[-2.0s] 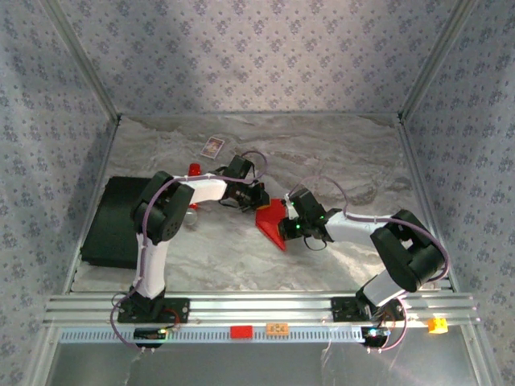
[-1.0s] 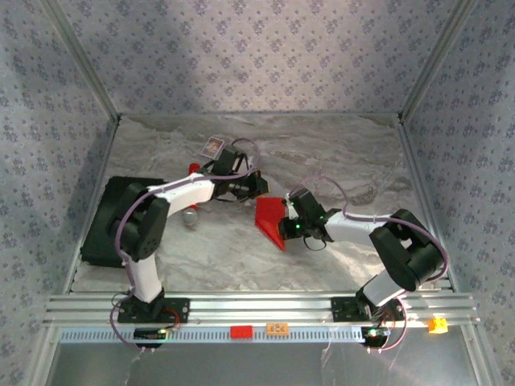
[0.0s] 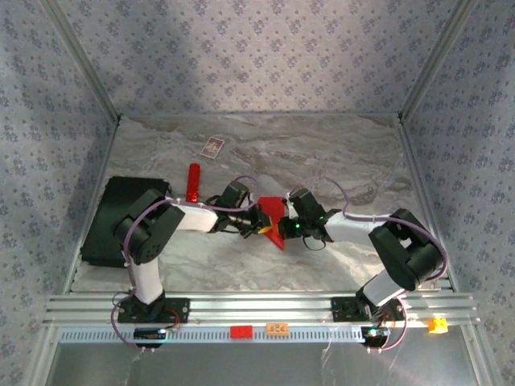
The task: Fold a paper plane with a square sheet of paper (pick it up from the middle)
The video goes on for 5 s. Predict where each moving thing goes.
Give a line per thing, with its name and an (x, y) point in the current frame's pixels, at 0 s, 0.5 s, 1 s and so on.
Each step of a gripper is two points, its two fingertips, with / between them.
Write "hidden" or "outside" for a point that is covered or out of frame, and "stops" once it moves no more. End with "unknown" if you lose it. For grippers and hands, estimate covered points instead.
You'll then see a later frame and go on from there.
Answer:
robot's right gripper: (280, 228)/(281, 228) (280, 228)/(281, 228) (280, 225)/(287, 225) (273, 234)/(274, 234) (268, 238)/(269, 238) (273, 244)/(274, 244) (272, 242)/(273, 242) (275, 248)/(276, 248) (279, 249)/(281, 249) (274, 238)/(275, 238) (276, 241)/(277, 241)

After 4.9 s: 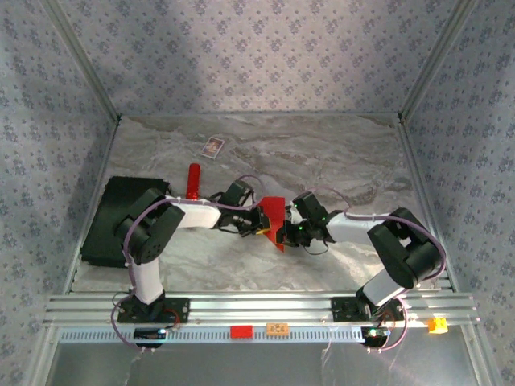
robot's left gripper: (269, 229)/(270, 228) (269, 229)/(269, 229) (259, 221)/(259, 221) (251, 216)/(251, 216) (263, 215)/(263, 215) (262, 224)/(262, 224) (252, 219)/(252, 219) (261, 219)/(261, 219) (259, 225)/(259, 225) stops
robot's right gripper: (277, 241)/(277, 241) (276, 241)/(276, 241) (274, 239)/(275, 239) (274, 239)/(275, 239) (275, 239)/(275, 239) (275, 239)/(275, 239) (275, 239)/(275, 239) (275, 239)/(275, 239) (275, 238)/(276, 238) (269, 241)/(270, 241) (285, 250)/(286, 250)

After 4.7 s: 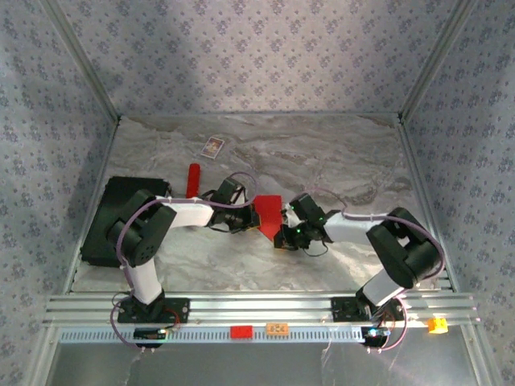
robot's left gripper: (259, 225)/(259, 225) (263, 228)/(263, 228) (257, 219)/(261, 217) (248, 216)/(253, 213) (249, 218)/(255, 215) (251, 215)/(260, 209) (260, 215)/(266, 210) (268, 207)/(268, 207) stops
robot's right gripper: (274, 246)/(275, 246) (288, 239)/(291, 239) (285, 228)/(293, 230) (281, 223)/(289, 224) (279, 231)/(282, 231) (284, 228)/(284, 228) (285, 227)/(286, 227) (288, 219)/(297, 220) (281, 236)/(291, 229) (278, 240)/(287, 231) (282, 234)/(288, 229)

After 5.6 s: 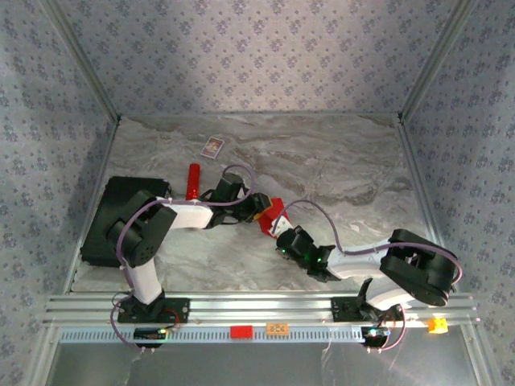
robot's left gripper: (264, 212)/(271, 206) (267, 206)/(268, 204) (266, 206)/(266, 206) (266, 206)/(266, 206) (265, 207)/(267, 205) (256, 198)/(264, 191) (254, 200)/(263, 193) (258, 199)/(260, 197) (269, 211)/(269, 211) (268, 216)/(268, 216) (267, 217)/(267, 217)

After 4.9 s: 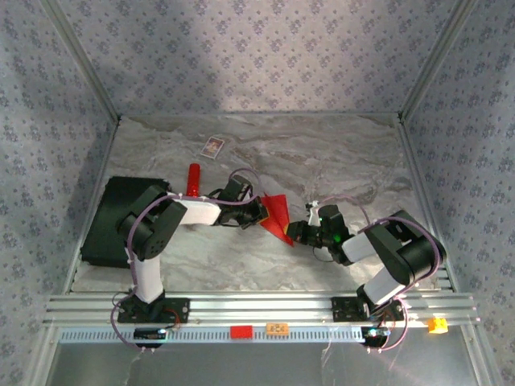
robot's left gripper: (267, 217)/(267, 217) (266, 217)/(266, 217) (266, 214)/(266, 214) (277, 206)/(277, 206) stops

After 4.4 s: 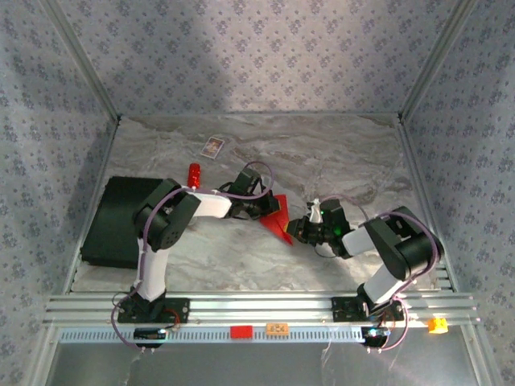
robot's right gripper: (284, 229)/(285, 230) (287, 237)/(288, 237) (287, 238)/(289, 239) (288, 241)/(290, 242) (290, 243)/(291, 244) (290, 244)/(292, 245) (287, 228)/(287, 228) (278, 231)/(279, 231) (281, 235)/(281, 235) (288, 245)/(288, 245) (295, 253)/(296, 253)

